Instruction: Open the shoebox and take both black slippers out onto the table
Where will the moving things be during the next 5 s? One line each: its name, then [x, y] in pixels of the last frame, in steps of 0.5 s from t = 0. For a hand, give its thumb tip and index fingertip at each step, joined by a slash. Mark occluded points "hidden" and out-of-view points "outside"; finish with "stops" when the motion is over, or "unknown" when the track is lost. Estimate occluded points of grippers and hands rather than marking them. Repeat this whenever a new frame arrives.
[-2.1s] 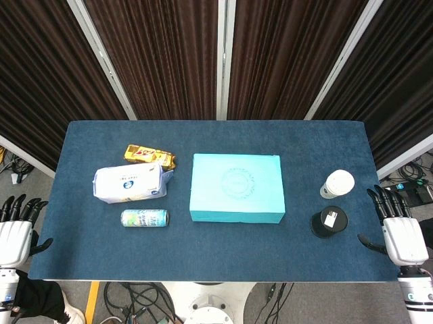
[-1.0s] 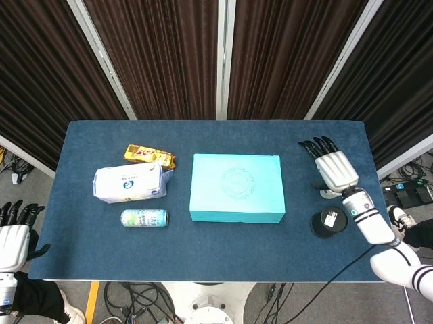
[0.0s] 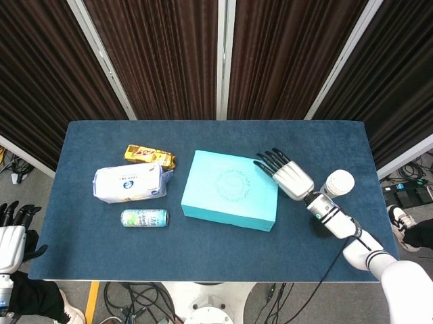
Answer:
turquoise shoebox: [230, 190] [229, 192] [223, 192] [223, 190] [229, 180] [240, 165] [245, 158] [244, 163] stops
left robot hand: [47, 246]/[42, 208] [49, 246]/[45, 209] [49, 248]/[44, 211] [52, 249]/[47, 211] [54, 250]/[51, 211] [55, 251]/[52, 212] [55, 251]/[52, 213] [57, 250]/[55, 211] [56, 250]/[54, 212] stops
right robot hand: [276, 190]/[254, 162] [274, 205]/[251, 180] [270, 207]/[248, 190] [270, 206]/[257, 188] [280, 189]/[277, 172] [287, 163]/[299, 151] [287, 140]/[312, 121] [305, 133]/[338, 95] [266, 198]/[257, 164] [256, 207]/[247, 173] [248, 207]/[240, 176]

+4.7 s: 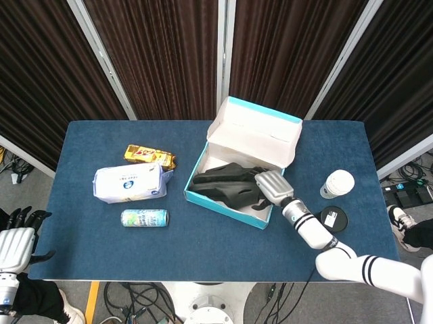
black slipper: [231, 194] [228, 194] [228, 196] [228, 198] [227, 196] [226, 181] [209, 194] [186, 231] [177, 231] [173, 223] [173, 224]
right robot hand: [252, 207]/[244, 173] [245, 207]/[237, 178] [245, 207]/[235, 180] [243, 206]/[235, 184] [240, 202]/[233, 182] [244, 190]/[237, 170] [233, 202]/[226, 182] [215, 231]/[199, 214] [207, 229]/[186, 202] [206, 213]/[186, 175] [225, 184]/[212, 147]

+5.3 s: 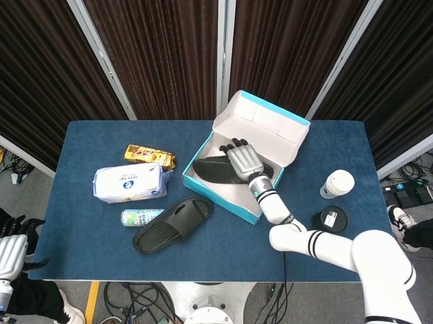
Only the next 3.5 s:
black slipper: [233, 169] [233, 171] [230, 173] [220, 180] [217, 215] [226, 240] [229, 233] [224, 234]
right robot hand: [231, 177]/[220, 148] [223, 178]/[215, 153] [219, 176]/[210, 157] [215, 183]/[203, 164] [215, 213]/[201, 201] [220, 239]/[203, 227] [220, 245]/[200, 225] [218, 231]/[196, 208]

